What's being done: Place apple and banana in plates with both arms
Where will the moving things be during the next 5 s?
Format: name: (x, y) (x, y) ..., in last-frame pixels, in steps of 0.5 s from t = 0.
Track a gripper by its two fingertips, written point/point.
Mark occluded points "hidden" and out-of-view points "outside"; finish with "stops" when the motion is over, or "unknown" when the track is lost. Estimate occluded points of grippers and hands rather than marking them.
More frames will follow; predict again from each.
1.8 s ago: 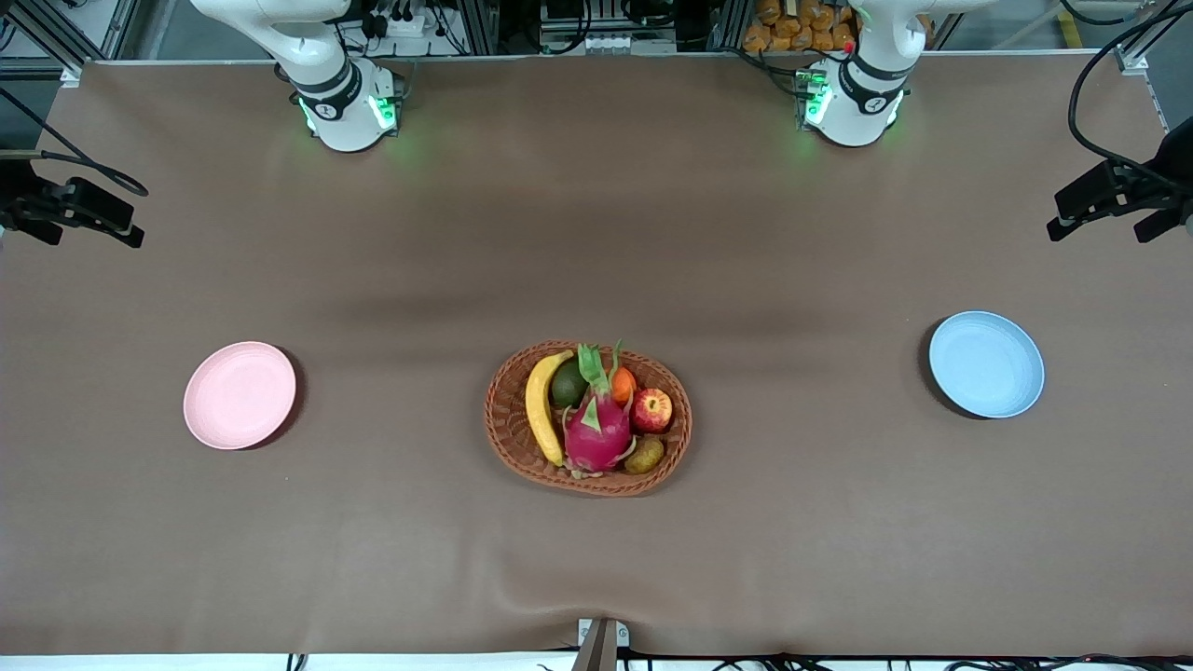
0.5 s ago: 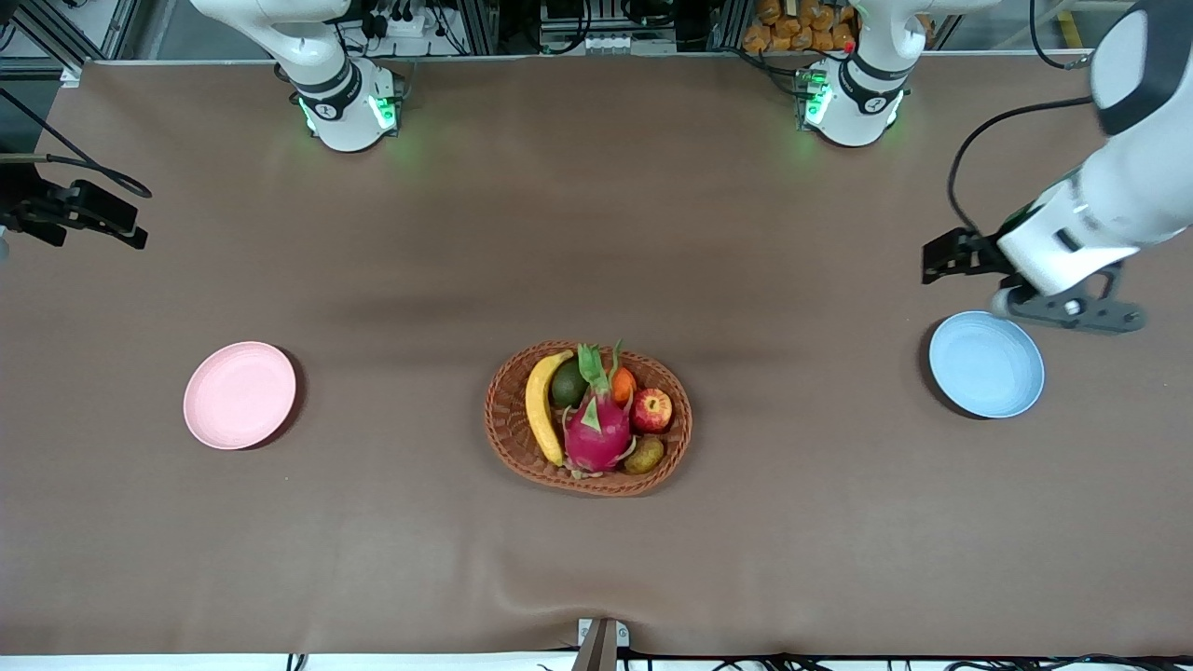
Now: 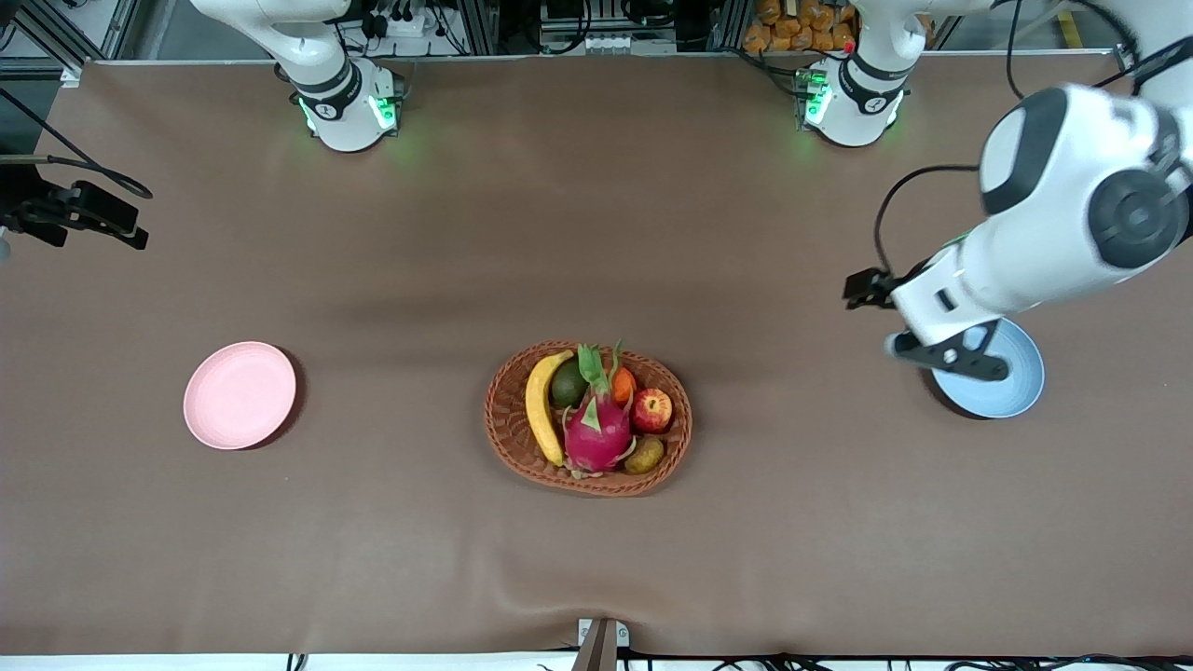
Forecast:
red apple: (652, 410) (652, 410) (652, 410) (652, 410) (652, 410) (652, 410) (652, 410) (652, 410) (652, 410) (731, 401) (817, 390)
robot's left gripper: (849, 306)/(912, 322) (756, 337)/(810, 366) (691, 362)/(733, 401) (647, 377)/(682, 419) (639, 382)/(671, 424) (633, 380)/(664, 422) (633, 384)/(663, 426) (634, 388)/(665, 429) (642, 394)/(666, 426) (697, 367)/(726, 403) (790, 375)/(828, 405)
robot's right gripper: (69, 240)/(143, 243) (99, 252)/(172, 252) (117, 264)/(188, 264) (117, 264)/(188, 264) (117, 264)/(188, 264) (120, 267)/(191, 266) (240, 342)/(301, 336) (227, 352)/(288, 348) (229, 351)/(290, 347) (231, 351)/(292, 346) (265, 369)/(325, 363)

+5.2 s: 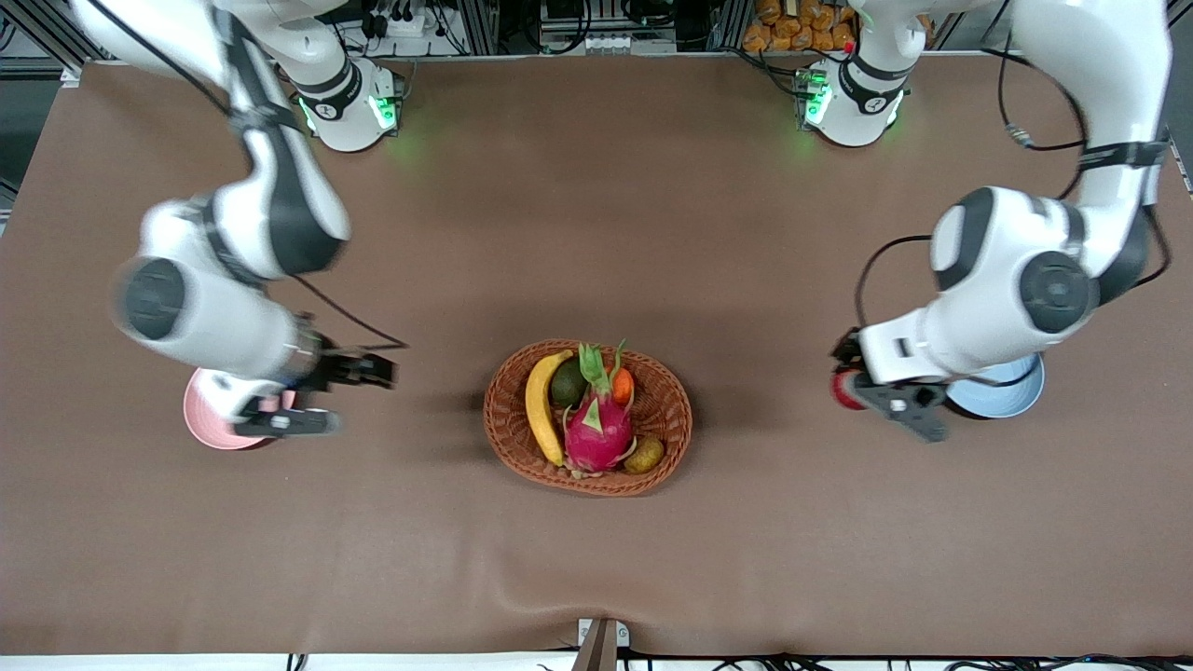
red apple: (852, 386) (953, 357) (1006, 347) (1007, 349) (1005, 349) stops
yellow banana: (541, 403) (541, 403) (541, 403) (541, 403) (540, 404) (539, 407) (521, 407) (447, 404) (344, 398) (273, 362) (216, 366)
robot's left gripper: (841, 370)/(882, 396) (941, 348)/(983, 363) (990, 335)/(1033, 348) (1000, 337)/(1040, 350) (987, 346)/(1025, 359) (981, 343)/(1028, 360) (985, 349)/(1036, 369) (1025, 357)/(1085, 385) (1015, 360)/(1077, 392) (999, 361)/(1071, 390) (999, 347)/(1072, 361)
robot's right gripper: (333, 386)/(390, 383) (435, 415)/(487, 412) (505, 423)/(543, 420) (517, 419)/(555, 417) (520, 420)/(557, 417) (529, 419)/(551, 417) (509, 423)/(532, 422) (439, 410)/(463, 412) (326, 404)/(350, 407) (264, 368)/(287, 369) (205, 371)/(227, 371)

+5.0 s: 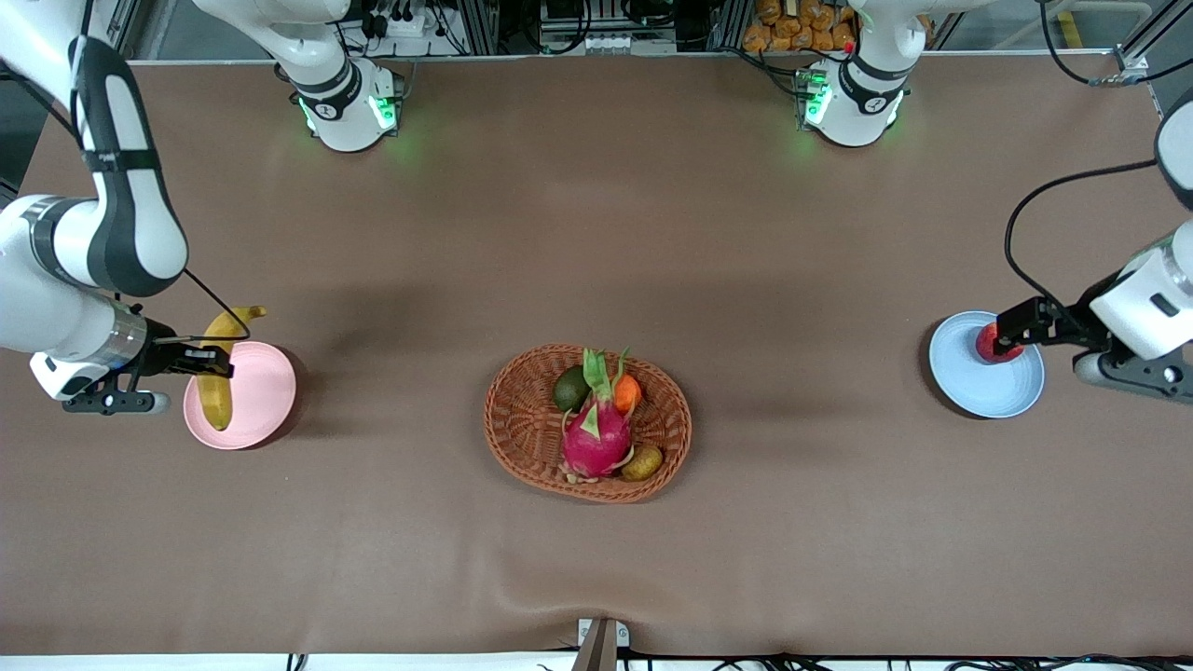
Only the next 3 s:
yellow banana: (216, 365) (213, 379) (225, 388) stops
robot's left gripper: (999, 349)/(1072, 364) (1013, 308)/(1088, 308) (1061, 239)/(1139, 234) (1067, 217)/(1146, 213) (1064, 226)/(1145, 223) stops
robot's right gripper: (207, 371)/(228, 371) (203, 385)/(224, 384) (214, 387)/(236, 386) (199, 394)/(246, 391) (178, 382)/(230, 376) (126, 309)/(186, 301) (128, 235)/(193, 229)

